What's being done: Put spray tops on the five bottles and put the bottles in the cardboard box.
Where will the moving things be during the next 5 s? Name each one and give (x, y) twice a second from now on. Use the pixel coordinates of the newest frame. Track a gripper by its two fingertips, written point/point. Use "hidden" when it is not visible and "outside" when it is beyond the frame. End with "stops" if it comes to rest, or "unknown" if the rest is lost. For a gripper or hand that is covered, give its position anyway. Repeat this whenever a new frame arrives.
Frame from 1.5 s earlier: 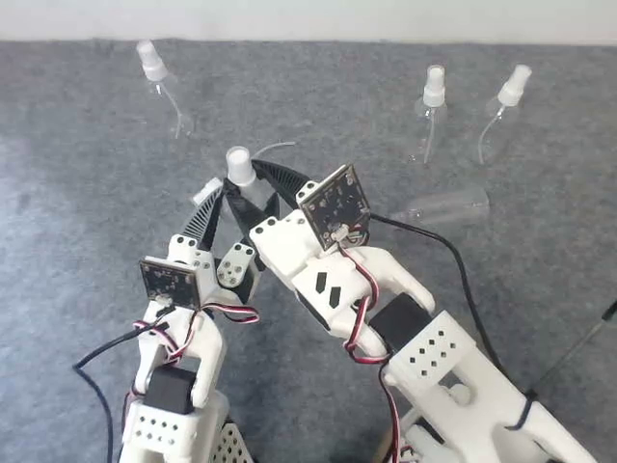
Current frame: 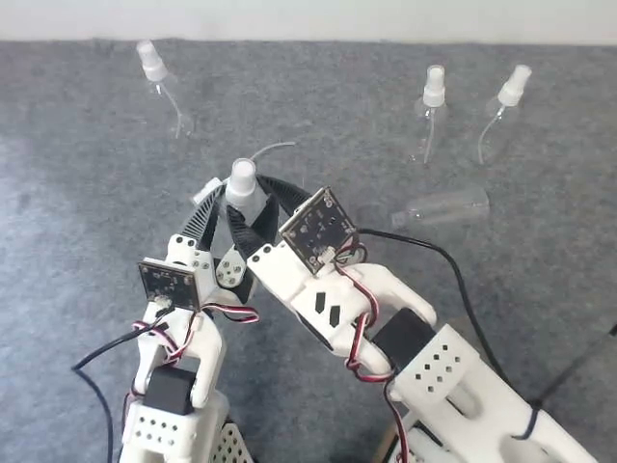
clear plastic bottle: (239, 215) (239, 215) (239, 216) (230, 209) (206, 192) (210, 153) (225, 118) (245, 99) (260, 92) (264, 96) (261, 101)
white spray top with tube: (241, 187) (242, 188) (243, 189) (232, 185) (203, 174) (209, 124) (226, 80) (246, 61) (259, 54) (263, 57) (260, 62)
left gripper: (226, 183)/(274, 194) (225, 183)/(275, 193) (224, 183)/(275, 192) (211, 178)/(266, 185) (181, 164)/(241, 167) (188, 120)/(245, 124) (206, 82)/(258, 87) (227, 64)/(273, 68) (241, 57)/(283, 59) (248, 61)/(287, 62) (245, 66)/(283, 67)
right gripper: (228, 205)/(256, 176) (248, 210)/(277, 180) (268, 214)/(298, 184) (292, 213)/(323, 186) (323, 204)/(354, 185) (329, 202)/(359, 184) (331, 200)/(362, 182) (340, 196)/(371, 180) stops

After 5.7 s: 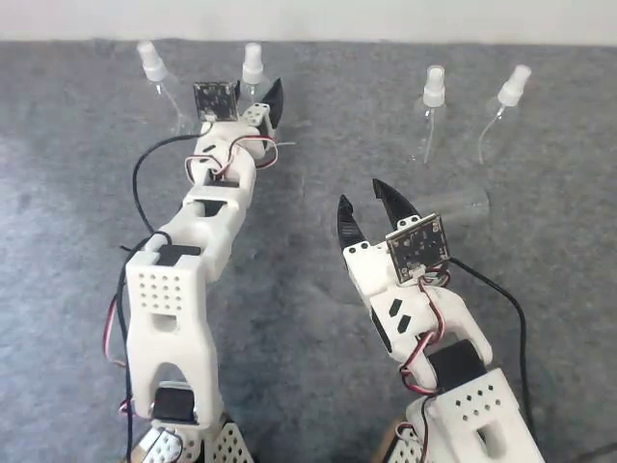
white spray top with tube: (229, 178) (229, 178) (229, 178) (229, 178) (229, 178) (229, 178) (229, 178) (237, 194) (251, 219) (254, 226) (257, 232)
left gripper: (239, 79)/(280, 78) (239, 89)/(291, 85) (234, 84)/(289, 79) (220, 81)/(281, 77) (208, 101)/(270, 99) (201, 130)/(252, 131) (195, 160)/(233, 163) (195, 184)/(228, 190) (200, 205)/(231, 214) (174, 210)/(208, 214) (148, 215)/(184, 214)
right gripper: (343, 195)/(374, 178) (343, 195)/(374, 178) (343, 195)/(374, 178) (343, 195)/(374, 178) (343, 195)/(374, 178) (343, 195)/(374, 178) (343, 195)/(374, 178) (343, 195)/(374, 178) (343, 195)/(374, 178) (346, 201)/(376, 184) (349, 207)/(378, 190)

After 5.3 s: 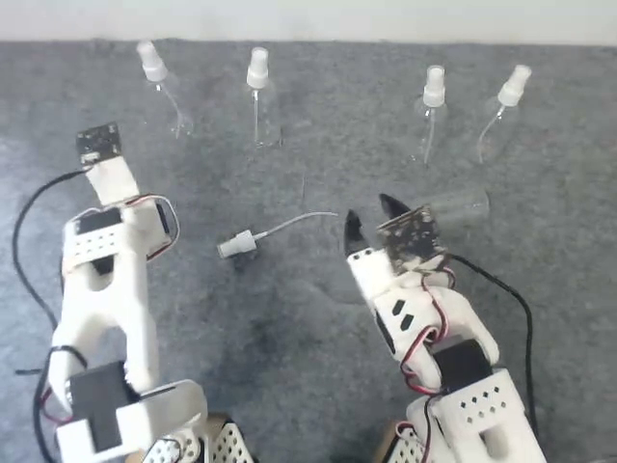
left gripper: (133, 218)/(170, 214) (133, 220)/(170, 216) (133, 220)/(170, 216) (122, 222)/(159, 217) (111, 226)/(147, 219) (109, 227)/(145, 219) (100, 231)/(135, 221) (91, 235)/(125, 223) stops
right gripper: (351, 210)/(380, 194) (330, 227)/(357, 206) (356, 208)/(387, 194) (344, 222)/(374, 206) (278, 244)/(300, 221) (251, 253)/(271, 227) (248, 254)/(266, 228) (243, 257)/(258, 228) (241, 259)/(253, 230) (242, 259)/(253, 232) (245, 255)/(256, 232)

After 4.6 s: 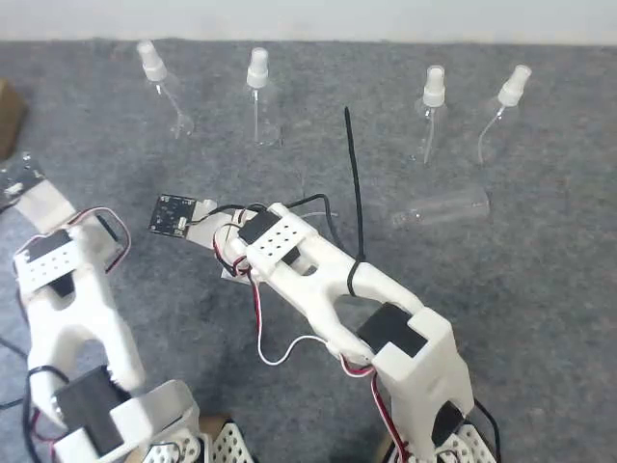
white spray top with tube: (258, 236) hidden hidden hidden (280, 245) hidden hidden hidden hidden hidden hidden
right gripper: (242, 258)/(253, 232) (245, 254)/(257, 232) (249, 249)/(262, 232) (253, 246)/(266, 232) (257, 248)/(271, 234) (259, 254)/(272, 239) (257, 261)/(270, 246) (258, 267)/(272, 248) (265, 267)/(282, 246) (276, 267)/(296, 246) (288, 267)/(310, 247)

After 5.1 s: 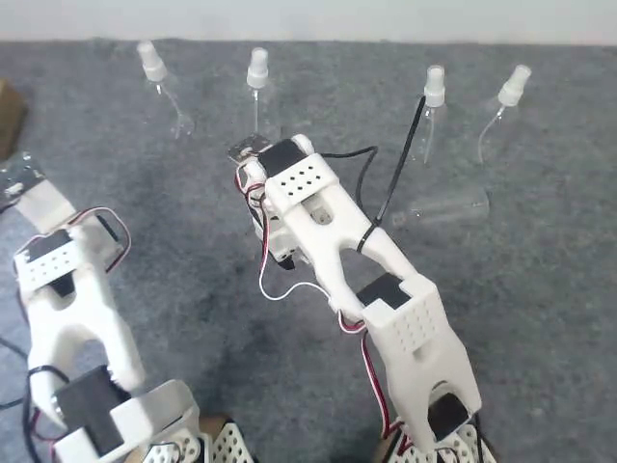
white spray top with tube: hidden hidden hidden hidden hidden (314, 253) (338, 270) (386, 263) (426, 236) (503, 237) (544, 246)
left gripper: (89, 236)/(121, 224) (89, 236)/(121, 224) (89, 236)/(121, 224) (89, 236)/(121, 224) (89, 236)/(121, 224) (89, 236)/(121, 224) (89, 236)/(122, 223) (98, 231)/(133, 219) (137, 215)/(177, 211) (227, 193)/(269, 207) (295, 195)/(339, 225)
right gripper: (290, 267)/(313, 247) (292, 266)/(314, 247) (292, 268)/(312, 250) (294, 277)/(309, 263) (294, 274)/(308, 262) (298, 250)/(313, 238) (321, 244)/(340, 234) (371, 239)/(396, 232) (412, 220)/(446, 221) (488, 218)/(527, 230) (532, 224)/(572, 243)

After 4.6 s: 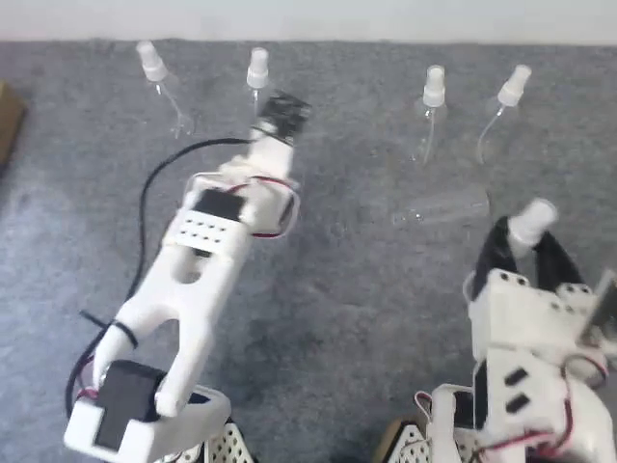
white spray top with tube: (519, 237) (551, 249) (577, 258) stops
clear plastic bottle: (443, 208) (443, 208) (444, 208) (448, 207) (450, 211) (451, 216) (453, 210) (455, 205) (459, 220) (464, 240) (470, 254)
left gripper: (245, 189)/(287, 206) (308, 197)/(352, 229) (365, 202)/(408, 248) (397, 197)/(432, 251) (412, 202)/(438, 262) (424, 210)/(439, 275) (424, 198)/(463, 264) (421, 193)/(451, 251) (424, 202)/(445, 256) (426, 215)/(439, 267) (424, 230)/(433, 280)
right gripper: (503, 218)/(544, 231) (539, 226)/(580, 246) (568, 232)/(608, 258) stops

